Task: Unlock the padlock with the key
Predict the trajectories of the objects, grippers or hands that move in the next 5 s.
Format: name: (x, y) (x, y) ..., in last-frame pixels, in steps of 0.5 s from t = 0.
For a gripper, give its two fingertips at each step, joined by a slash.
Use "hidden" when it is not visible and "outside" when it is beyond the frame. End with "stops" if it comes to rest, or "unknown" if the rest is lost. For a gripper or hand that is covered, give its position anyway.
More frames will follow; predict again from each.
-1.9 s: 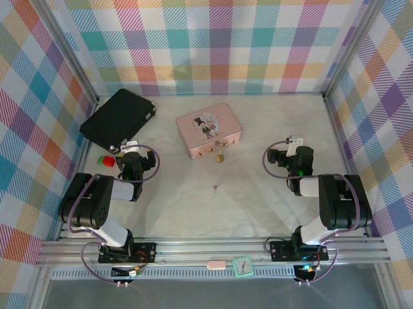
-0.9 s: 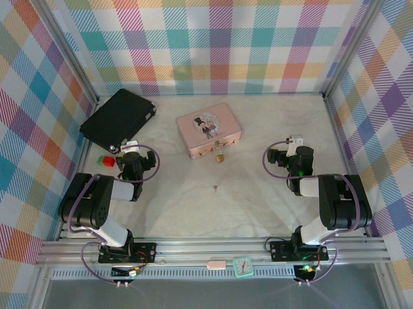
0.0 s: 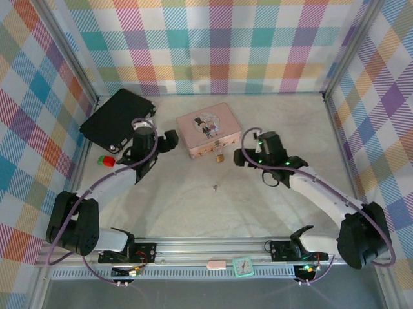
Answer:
robot's left gripper: (155, 139)/(173, 134) (158, 154)/(175, 147) (155, 155)/(173, 148) (154, 155)/(172, 147) (153, 153)/(171, 145) (156, 154)/(173, 145) (158, 154)/(175, 146) (177, 162)/(191, 153) (198, 164)/(207, 154) (216, 167)/(217, 152) (220, 162)/(218, 147)
robot's right gripper: (238, 155)/(259, 155) (207, 187)/(223, 184) (211, 188)/(220, 187) (214, 185)/(221, 184) (218, 183)/(219, 183) (215, 186)/(219, 185) (217, 189)/(221, 188) (218, 186)/(218, 186) (218, 170)/(218, 170) (215, 162)/(216, 162) (213, 161)/(214, 161)

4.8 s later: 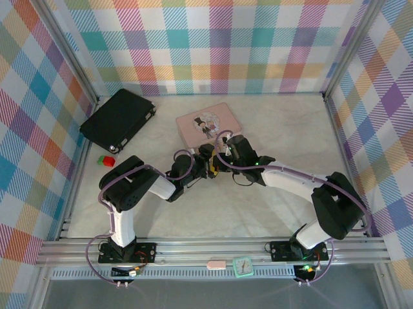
robot's left gripper: (220, 163)/(218, 148) (220, 160)/(218, 149) (220, 158)/(219, 151) (219, 156)/(219, 153) (219, 155)/(219, 155) (221, 142)/(221, 141) (220, 134)/(220, 134) (221, 131)/(221, 131) (220, 127)/(220, 127) (221, 127)/(221, 127) (213, 130)/(217, 124)
robot's right gripper: (214, 161)/(214, 161) (214, 162)/(214, 162) (217, 162)/(217, 162) (219, 161)/(219, 161) (218, 163)/(222, 163) (222, 154)/(229, 155) (218, 142)/(221, 143) (218, 142)/(220, 142) (217, 143)/(219, 144) (215, 143)/(216, 143) (217, 149)/(217, 149)

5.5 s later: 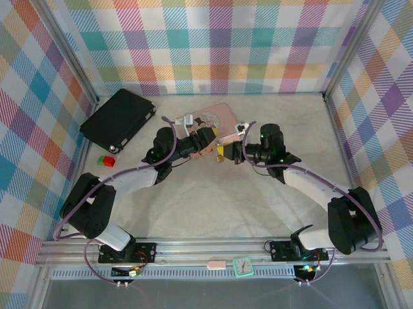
small metal key: (217, 145) (216, 143) (215, 142) (216, 141) (216, 141) (216, 140) (216, 139) (227, 144) (238, 149) (241, 152) (242, 155)
robot's left gripper: (214, 135)/(218, 131) (218, 135)/(218, 135) (218, 133)/(218, 133) (218, 133)/(218, 133) (218, 132)/(218, 132) (218, 132)/(218, 132) (217, 132)/(217, 132) (208, 143)/(215, 139) (211, 159)/(221, 156) (213, 157)/(222, 155) (221, 153)/(223, 152)
robot's right gripper: (219, 149)/(219, 149) (218, 146)/(218, 146) (217, 144)/(221, 143) (216, 143)/(220, 142) (217, 144)/(220, 143) (217, 142)/(220, 142) (218, 141)/(218, 141) (224, 145)/(224, 145) (244, 153)/(244, 153) (247, 156)/(247, 156) (247, 156)/(248, 156)

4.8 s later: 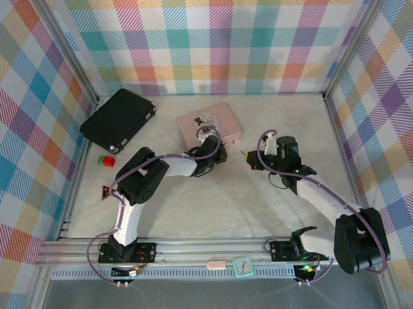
small metal key: (243, 153) (240, 158) (234, 161) (230, 155) (229, 153) (229, 153) (228, 152) (227, 151) (226, 149) stops
pink tin case: (208, 130) (208, 131) (205, 124) (207, 121) (207, 121) (208, 121) (207, 121) (206, 120) (205, 119) stops
robot's left gripper: (218, 154)/(223, 152) (221, 153)/(223, 152) (223, 145)/(224, 144) (225, 144)/(225, 143) (225, 144)/(225, 143) (225, 144)/(226, 143) (225, 143)/(226, 142) (223, 143)/(224, 141) (222, 141)/(223, 140) stops
robot's right gripper: (247, 156)/(247, 156) (244, 160)/(244, 160) (237, 164)/(237, 164) (234, 158)/(234, 158) (233, 157)/(233, 157) (232, 155)/(232, 155) (230, 154)/(230, 154) (230, 153)/(230, 153) (229, 151)/(229, 151) stops

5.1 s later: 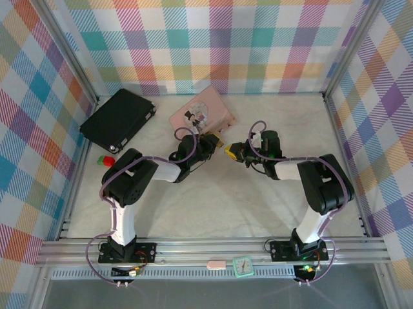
pink tin case: (202, 117) (201, 116) (199, 115) (199, 115) (201, 117) (208, 118) (213, 118) stops
robot's right gripper: (226, 150)/(226, 150) (225, 149)/(225, 149) (224, 147)/(224, 147) (223, 147)/(223, 147) (224, 149)/(224, 149) (229, 153)/(229, 153) (232, 156)/(232, 156) (233, 153)/(233, 153) stops

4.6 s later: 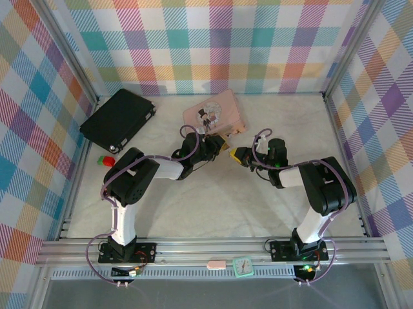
pink tin case: (214, 118) (213, 118) (213, 117) (212, 117) (212, 119) (212, 121) (213, 123) (214, 125) stops
robot's left gripper: (226, 142)/(226, 141) (225, 142)/(225, 141) (224, 142)/(224, 140) (223, 140)/(224, 138) (222, 139)/(223, 138) (220, 141)/(220, 140) (220, 142)/(220, 140) (218, 145)/(219, 144) stops

